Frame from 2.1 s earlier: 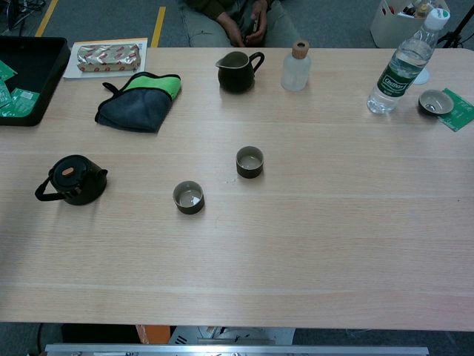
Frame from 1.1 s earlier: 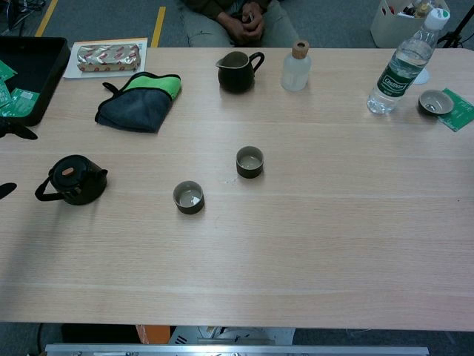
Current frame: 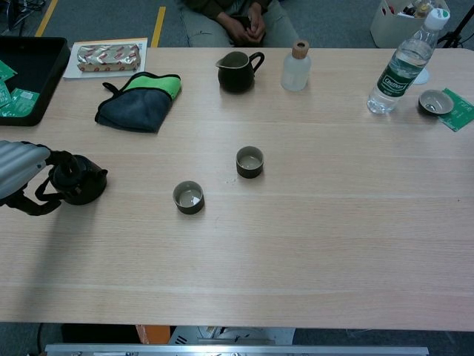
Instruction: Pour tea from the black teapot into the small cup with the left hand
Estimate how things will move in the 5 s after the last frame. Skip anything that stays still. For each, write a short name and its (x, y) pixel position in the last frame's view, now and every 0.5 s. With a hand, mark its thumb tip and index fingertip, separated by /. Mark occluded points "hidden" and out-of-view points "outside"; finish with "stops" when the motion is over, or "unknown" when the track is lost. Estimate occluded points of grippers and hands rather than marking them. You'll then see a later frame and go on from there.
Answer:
black teapot: (76, 180) (76, 180) (76, 180) (78, 181) (78, 184) (76, 187) (73, 190) (72, 193) (74, 194) (75, 192) (77, 182)
left robot hand: (60, 202)/(78, 174) (54, 206)/(72, 178) (53, 214)/(70, 186) (63, 216)/(77, 191) (66, 221)/(78, 196) (62, 223)/(74, 199) (55, 222)/(67, 200) (60, 223)/(67, 201) (65, 216)/(71, 197) (78, 195)/(73, 188) (98, 162)/(75, 166)

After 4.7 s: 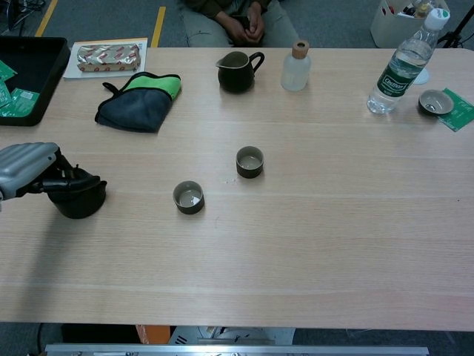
black teapot: (76, 191) (78, 174) (78, 168) (77, 165) (87, 168) (102, 174) (119, 176) (134, 172) (146, 166) (153, 167) (157, 168)
left robot hand: (99, 179)/(76, 182) (97, 147)/(74, 152) (89, 135)/(73, 145) (82, 131)/(72, 142) (91, 135)/(81, 146) (113, 148)/(101, 155) (135, 156)/(122, 159) (153, 155)/(141, 156) (169, 155)/(158, 153) (178, 162)/(168, 156) (184, 170)/(174, 160)

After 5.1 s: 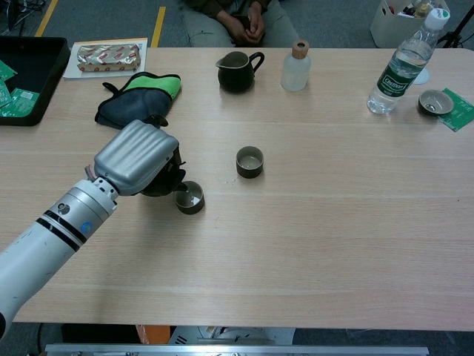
black teapot: (158, 168) (158, 167) (157, 166) (156, 165) (154, 164) (146, 162) (123, 158) (112, 161) (111, 164) (116, 164) (120, 165)
left robot hand: (184, 171)/(175, 161) (184, 169)/(175, 159) (184, 168)/(176, 158) (183, 168)/(174, 158) (180, 164)/(171, 156) (169, 152)/(157, 149) (139, 140)/(126, 143) (123, 141)/(110, 146) (121, 146)/(109, 149) (126, 139)/(114, 143) (128, 126)/(120, 126)
human hand on the right: (253, 30)/(247, 31) (253, 30)/(247, 31) (253, 30)/(247, 31) (253, 30)/(247, 31) (253, 30)/(247, 31) (253, 30)/(247, 31) (253, 30)/(247, 31) (253, 30)/(247, 31) (251, 23)/(245, 33) (247, 19)/(243, 37) (245, 22)/(243, 40)

